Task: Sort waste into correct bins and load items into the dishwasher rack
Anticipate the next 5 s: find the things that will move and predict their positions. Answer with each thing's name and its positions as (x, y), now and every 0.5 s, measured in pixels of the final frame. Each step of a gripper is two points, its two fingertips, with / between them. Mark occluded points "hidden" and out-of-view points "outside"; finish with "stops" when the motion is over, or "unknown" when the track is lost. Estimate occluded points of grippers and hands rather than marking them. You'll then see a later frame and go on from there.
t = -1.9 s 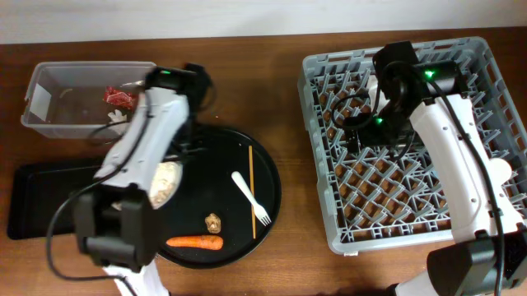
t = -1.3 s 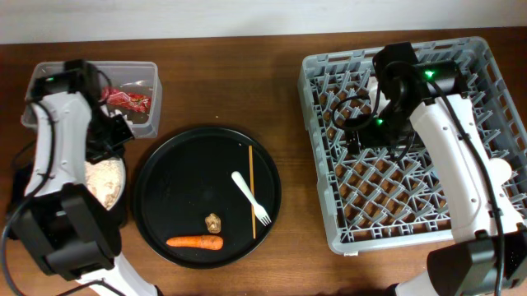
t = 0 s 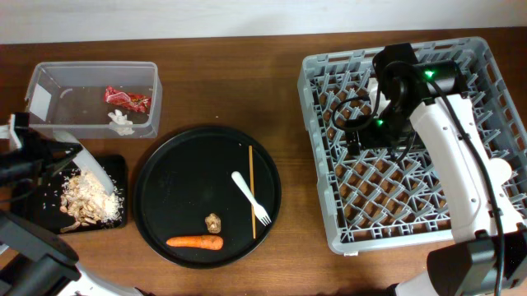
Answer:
pale grey plate: (84, 161) (80, 156) (111, 159) (164, 165) (217, 170) (218, 171) (220, 172) (221, 174) (220, 180) (223, 178) (328, 100)
orange carrot: (195, 243) (195, 243) (195, 243) (195, 243) (195, 243) (196, 243) (197, 243) (198, 243) (198, 243) (196, 253) (196, 255)
brown food lump: (213, 223) (213, 223) (213, 223) (213, 223) (213, 223) (214, 223) (214, 223) (215, 223) (216, 226) (222, 235) (223, 237)
robot's left gripper: (82, 147)/(82, 147) (75, 144)/(75, 144) (77, 145)/(77, 145) (166, 132)/(166, 132) (250, 169)/(250, 169) (223, 168)/(241, 169) (104, 163)/(135, 149) (82, 173)/(114, 153) stops
robot's right gripper: (350, 152)/(394, 149) (350, 153)/(394, 150) (350, 153)/(394, 150) (351, 154)/(394, 151) (351, 154)/(394, 151) (351, 155)/(394, 152) (273, 156)/(311, 143) (246, 179)/(274, 172) (254, 180)/(259, 179) (252, 176)/(252, 176) (369, 77)/(369, 77)

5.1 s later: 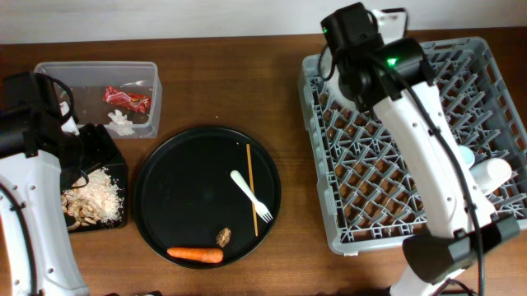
pale grey plate: (354, 81) hidden (377, 104) (377, 103) (375, 102) (366, 104) (356, 105) stops
robot's left gripper: (82, 173)/(114, 153) (82, 173)/(114, 153) (82, 173)/(114, 153) (82, 173)/(114, 153) (82, 173)/(115, 153) (83, 174)/(117, 153) (92, 178)/(125, 157) stops
robot's right gripper: (400, 69)/(401, 69) (412, 101)/(412, 101) (347, 116)/(361, 115) (422, 99)/(435, 103) (382, 108)/(386, 109) (386, 111)/(402, 112) (308, 150)/(331, 139) (244, 199)/(262, 185) (244, 207)/(258, 197) (253, 204)/(255, 203) (261, 190)/(262, 189)

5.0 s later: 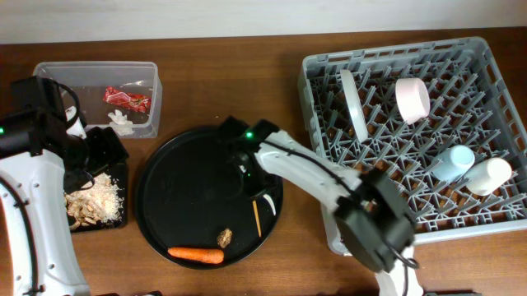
white plastic fork: (258, 189) (333, 160) (337, 174) stops
wooden chopstick: (252, 191) (252, 191) (252, 191) (252, 191) (252, 191) (256, 188) (308, 166) (342, 159) hidden hidden hidden
robot's left gripper: (91, 177)/(125, 155) (91, 176)/(124, 155) (91, 176)/(124, 155) (91, 176)/(124, 155) (91, 176)/(124, 155) (91, 176)/(125, 155) (91, 176)/(125, 155) (91, 176)/(125, 155) (91, 178)/(125, 156) (138, 193)/(171, 171) (194, 260)/(220, 226)
robot's right gripper: (261, 190)/(262, 189) (330, 154)/(331, 154) (334, 172)/(346, 169) (286, 150)/(306, 144) (243, 192)/(258, 187) (253, 192)/(253, 192) (318, 151)/(318, 151) (345, 156)/(345, 156) (338, 162)/(349, 159) (377, 141)/(410, 142) (375, 141)/(408, 142)

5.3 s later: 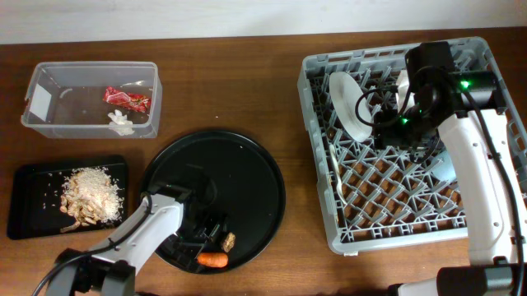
orange carrot: (200, 260) (203, 239) (189, 232) (124, 213) (85, 205) (82, 211) (80, 218) (78, 222) stops
brown food lump: (228, 242) (231, 231) (224, 230) (208, 225) (198, 223) (198, 223) (198, 223) (199, 223) (200, 224) (132, 203) (76, 201)
round black tray: (211, 201) (210, 198) (208, 195) stops
robot's left gripper: (201, 267)/(223, 233) (207, 248)/(215, 234) (197, 240)/(204, 231) (140, 196)/(147, 188) (73, 216)/(76, 205) (77, 228)/(87, 199) (143, 199)/(170, 177) (182, 227)/(214, 214) (195, 226)/(206, 222) (116, 193)/(125, 184) (67, 219)/(80, 198)

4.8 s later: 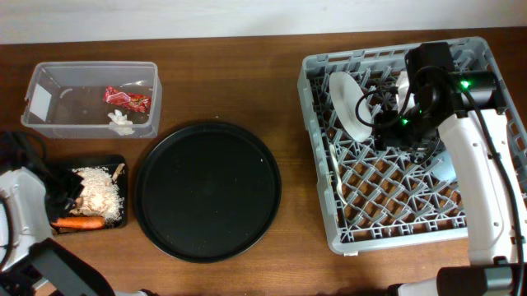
robot's left gripper: (70, 209)/(78, 197) (74, 221)/(91, 194) (174, 143)/(214, 141) (168, 147)/(214, 161) (133, 193)/(185, 207) (134, 202)/(185, 216) (134, 202)/(185, 216) (134, 202)/(185, 216) (134, 210)/(185, 224) (134, 220)/(184, 234) (134, 220)/(184, 234)
robot's right gripper: (376, 143)/(408, 145) (376, 143)/(408, 145) (361, 137)/(399, 139) (364, 152)/(408, 152) (375, 179)/(422, 177) (371, 182)/(417, 180) (366, 183)/(410, 182) (376, 161)/(423, 158) (360, 183)/(404, 173) (367, 175)/(410, 170) (363, 181)/(406, 176)

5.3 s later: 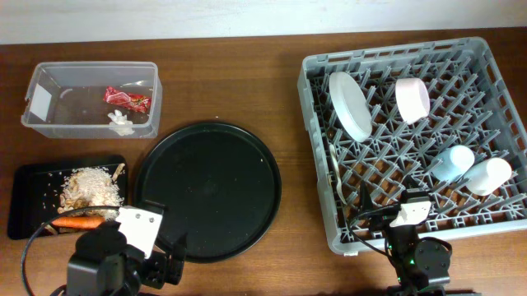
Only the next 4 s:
robot's left gripper: (134, 220)/(184, 234) (129, 205)/(180, 216) (132, 189)/(180, 192) (135, 183)/(181, 184) (138, 187)/(183, 188) stops

